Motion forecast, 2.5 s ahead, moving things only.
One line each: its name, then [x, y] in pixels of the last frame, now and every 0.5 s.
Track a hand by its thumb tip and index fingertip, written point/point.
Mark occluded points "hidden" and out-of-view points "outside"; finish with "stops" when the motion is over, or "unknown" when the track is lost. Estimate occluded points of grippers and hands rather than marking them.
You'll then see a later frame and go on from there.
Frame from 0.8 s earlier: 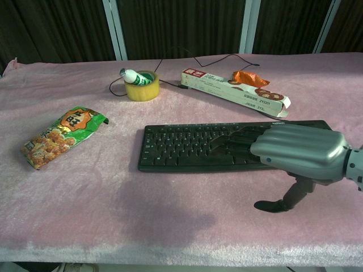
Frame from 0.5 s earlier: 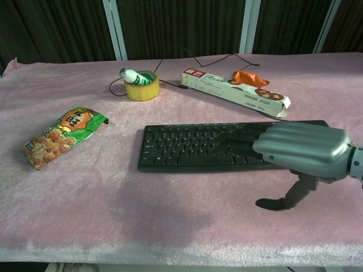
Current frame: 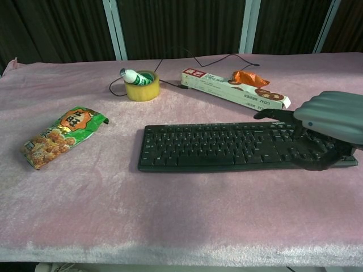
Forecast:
five-fingered robot hand: [292, 159]/[255, 117] [312, 154]/[276, 130] [301, 154]/[272, 139] [296, 152]/[268, 141] [293, 155]/[267, 143] [300, 134]/[269, 103]

